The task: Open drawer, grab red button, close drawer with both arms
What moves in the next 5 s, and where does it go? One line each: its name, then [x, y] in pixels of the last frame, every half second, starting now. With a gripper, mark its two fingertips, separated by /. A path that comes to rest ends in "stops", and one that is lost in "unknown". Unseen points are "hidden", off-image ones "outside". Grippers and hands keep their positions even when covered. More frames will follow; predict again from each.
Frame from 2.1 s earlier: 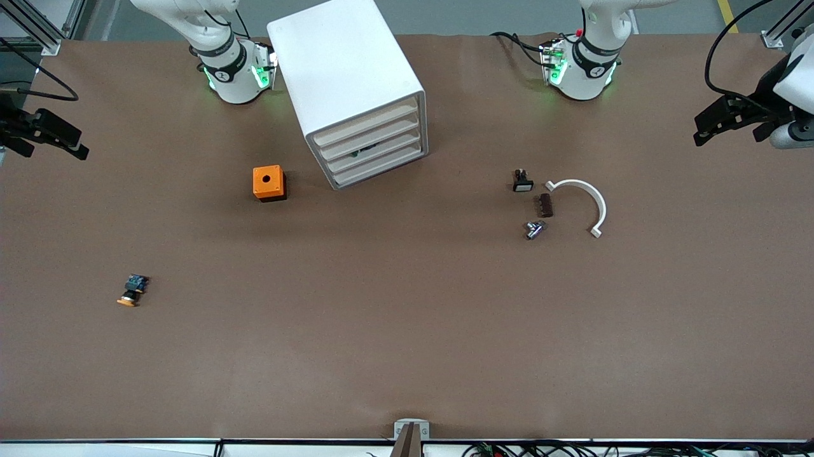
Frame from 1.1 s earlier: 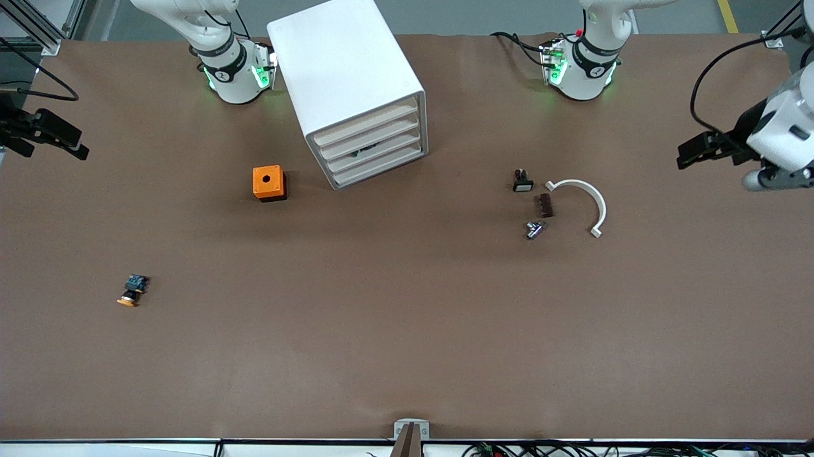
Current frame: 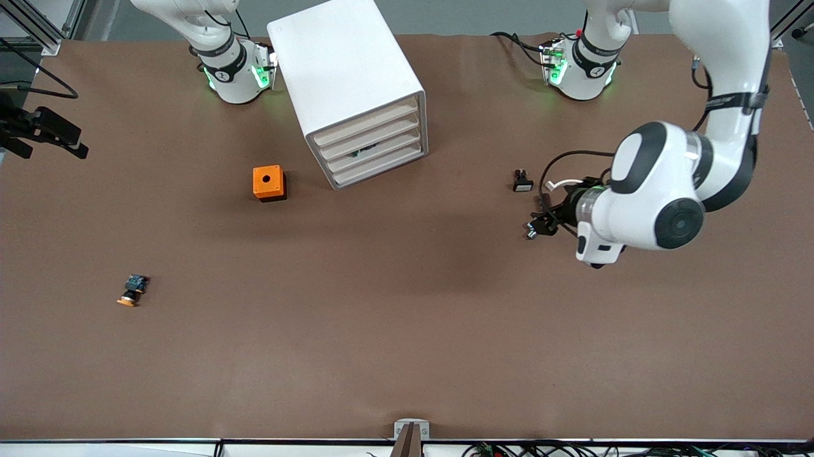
white drawer: [351, 100] [351, 100] [351, 100] [351, 100] [351, 100] [351, 100] [365, 126] [381, 158] [384, 165] stops
robot's left gripper: [536, 215]/[566, 190] [484, 213]/[501, 180] [445, 196]/[449, 162] [410, 168]/[409, 148] [392, 148]/[390, 134] [383, 130]/[381, 122] [394, 150]/[394, 148] [420, 190]/[419, 186] [443, 229]/[441, 204] [511, 278]/[507, 244] [571, 284]/[571, 242]
robot's right gripper: [32, 155]/[84, 155] [32, 155]/[84, 155] [32, 155]/[84, 155] [33, 155]/[85, 155] [33, 155]/[85, 155] [33, 155]/[85, 155] [26, 154]/[79, 154] [39, 169]/[90, 168] [79, 210]/[124, 215] [198, 184]/[235, 206] [333, 172]/[361, 199]

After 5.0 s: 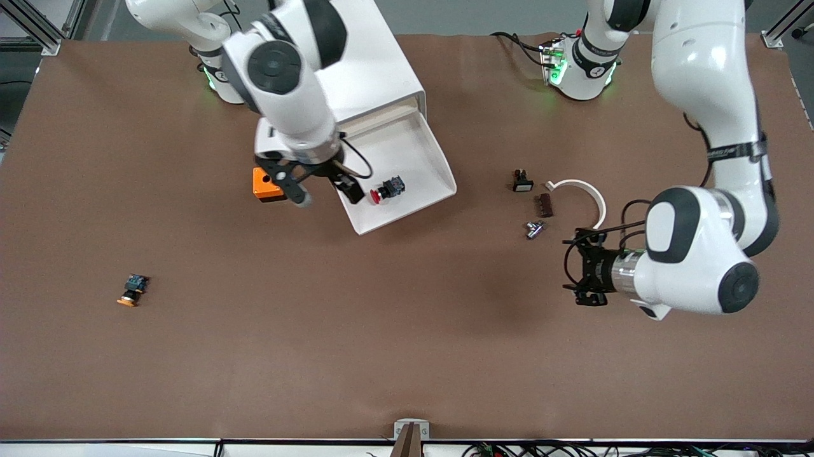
white drawer: [385, 169] [385, 169] [385, 169] [385, 169] [385, 169] [385, 169] [385, 169] [383, 165] [365, 131] [352, 103] [351, 101]
red push button: [388, 189] [388, 189] [385, 192] [382, 195] [362, 206] [246, 253] [191, 286] [171, 293] [166, 296] [163, 297] [172, 296]
robot's left gripper: [566, 284]/[565, 243] [596, 277]/[605, 234] [610, 272]/[627, 231] [588, 257]/[619, 227] [560, 249]/[596, 226] [488, 254]/[526, 243] [440, 249]/[476, 242] [401, 219]/[436, 211] [378, 186]/[411, 177] [364, 160]/[396, 149] [361, 153]/[392, 140]
robot's right gripper: [324, 172]/[353, 199] [374, 178]/[397, 205] [381, 176]/[402, 203] [389, 184]/[398, 196] [360, 196]/[371, 209] [243, 238]/[259, 247] [189, 273]/[204, 278] [168, 281]/[183, 285] [165, 284]/[179, 288] stops

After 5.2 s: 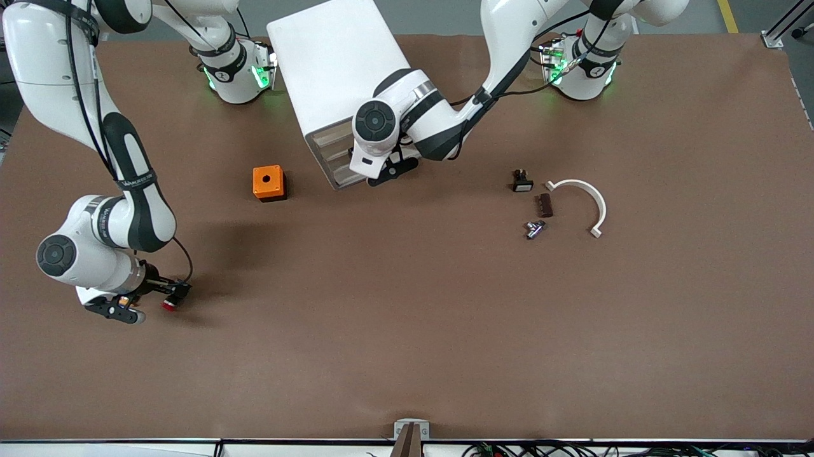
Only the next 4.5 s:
robot's left gripper: [362, 154]/[392, 140] [402, 210]/[431, 191] [508, 275]/[542, 254] [594, 275]/[634, 259] [639, 219]/[690, 211] [668, 181]/[723, 179] [659, 164]/[714, 163] [678, 163]/[734, 163] [683, 162]/[739, 162] [685, 159]/[742, 159]
robot's right gripper: [159, 285]/[182, 292] [151, 285]/[182, 293] [116, 274]/[152, 283] [82, 258]/[123, 268] [54, 237]/[99, 247] [19, 197]/[66, 205] [24, 153]/[72, 159] [38, 152]/[86, 156] [30, 150]/[80, 153] [32, 149]/[83, 152]

